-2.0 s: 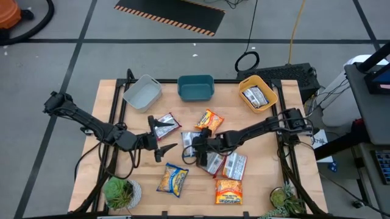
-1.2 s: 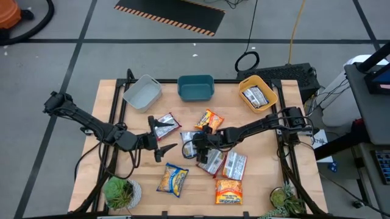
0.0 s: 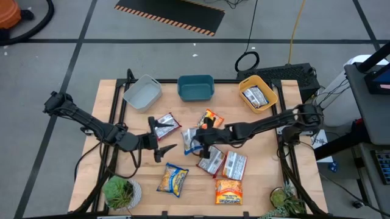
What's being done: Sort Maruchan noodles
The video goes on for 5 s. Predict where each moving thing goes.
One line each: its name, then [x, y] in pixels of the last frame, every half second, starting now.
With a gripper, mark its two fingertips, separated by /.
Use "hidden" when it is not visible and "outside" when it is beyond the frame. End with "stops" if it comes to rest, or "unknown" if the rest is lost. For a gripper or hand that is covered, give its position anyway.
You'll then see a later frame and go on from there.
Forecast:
blue noodle packet: [192, 140] [199, 114] [202, 105] [208, 102] [223, 100] [237, 98] [246, 96] hidden [256, 97] [255, 97] [253, 99]
robot's left gripper: [174, 126]/[177, 145] [171, 135]/[173, 153] [165, 142]/[168, 160] [165, 142]/[167, 159] [167, 134]/[170, 151] [167, 134]/[170, 151] [167, 134]/[170, 151] [167, 134]/[170, 151] [167, 134]/[170, 151] [167, 133]/[170, 151] [168, 130]/[172, 147]
robot's right gripper: [193, 137]/[193, 137] [201, 112]/[201, 112] [204, 101]/[204, 101] [209, 96]/[209, 96] [227, 95]/[227, 95] [244, 88]/[244, 88] [257, 85]/[257, 85] [263, 89]/[263, 89] [256, 94]/[258, 93] [245, 103]/[250, 96] [243, 110]/[246, 103]

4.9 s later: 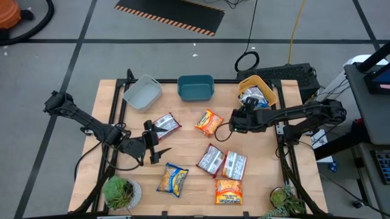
blue noodle packet: [253, 99] [253, 99] [252, 96] [251, 93] [254, 87] [258, 85] [263, 88] [262, 91] [260, 93] [259, 92] [260, 89]
robot's left gripper: [168, 131]/[172, 148] [168, 130]/[172, 148] [169, 130]/[172, 148] [169, 131]/[172, 148] [168, 135]/[171, 152] [167, 139]/[169, 156] stops
robot's right gripper: [242, 111]/[244, 104] [247, 109]/[249, 102] [246, 103]/[247, 102] [247, 92]/[247, 92] [256, 83]/[256, 83] [261, 81]/[261, 81] [269, 87]/[269, 87] [263, 89]/[266, 87] [245, 95]/[252, 92] [248, 90]/[256, 86] [253, 90]/[263, 85]

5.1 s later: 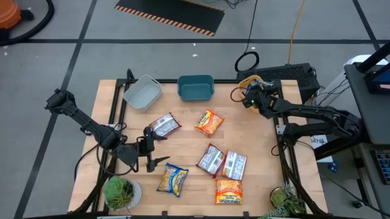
robot's right gripper: [252, 89]/[262, 84] [250, 86]/[261, 83] [250, 87]/[260, 84] [255, 86]/[257, 85] [254, 85]/[257, 84] [260, 88]/[269, 87] [264, 83]/[276, 84] [263, 86]/[275, 87] [263, 89]/[272, 89] [265, 88]/[268, 88] [265, 81]/[265, 81]

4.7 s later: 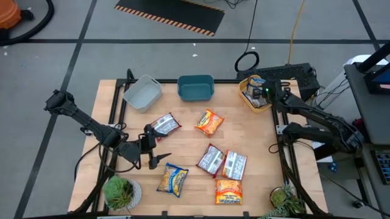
blue noodle packet: [257, 86] [257, 90] [255, 92] [254, 96] stops
robot's right gripper: [267, 86]/[268, 86] [264, 82]/[264, 82] [262, 92]/[262, 92] [265, 98]/[265, 98] [262, 94]/[265, 94] [256, 90]/[262, 90] [247, 90]/[252, 89] [246, 88]/[252, 87] [246, 88]/[255, 85] [248, 90]/[254, 88] [251, 90]/[252, 89]

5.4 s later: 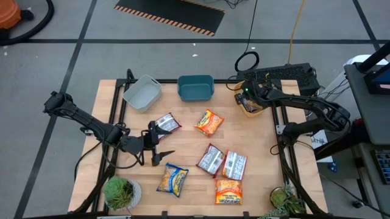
robot's left gripper: [173, 133]/[175, 151] [172, 134]/[174, 151] [172, 136]/[174, 153] [172, 135]/[174, 153] [173, 135]/[175, 153] [172, 142]/[173, 160] [174, 150]/[173, 168] [177, 145]/[176, 163] [181, 134]/[182, 152] stops
robot's right gripper: [247, 89]/[247, 88] [246, 82]/[246, 82] [247, 84]/[248, 84] [241, 84]/[245, 83] [232, 94]/[235, 92] [226, 114]/[229, 111] [215, 126]/[216, 123] [209, 130]/[211, 127] [208, 123]/[211, 119] [213, 122]/[214, 118] [218, 121]/[221, 114]

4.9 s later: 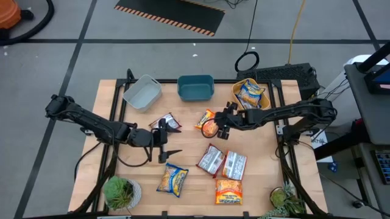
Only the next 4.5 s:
orange noodle packet: [209, 122] [209, 122] [209, 122] [209, 122] [209, 122] [208, 122] [205, 122] [205, 122] [205, 125] [203, 137]
robot's left gripper: [182, 132]/[182, 150] [182, 132]/[182, 150] [182, 132]/[182, 150] [182, 131]/[183, 149] [182, 130]/[183, 148] [182, 130]/[183, 148] [182, 127]/[183, 145] [179, 124]/[183, 139] [181, 128]/[182, 143] [187, 132]/[182, 146]
robot's right gripper: [217, 121]/[220, 114] [223, 121]/[226, 114] [225, 122]/[227, 114] [224, 123]/[227, 115] [222, 123]/[224, 116] [221, 123]/[221, 120] [217, 120]/[217, 120] [214, 119]/[214, 119] [212, 121]/[212, 121] [212, 130]/[212, 130]

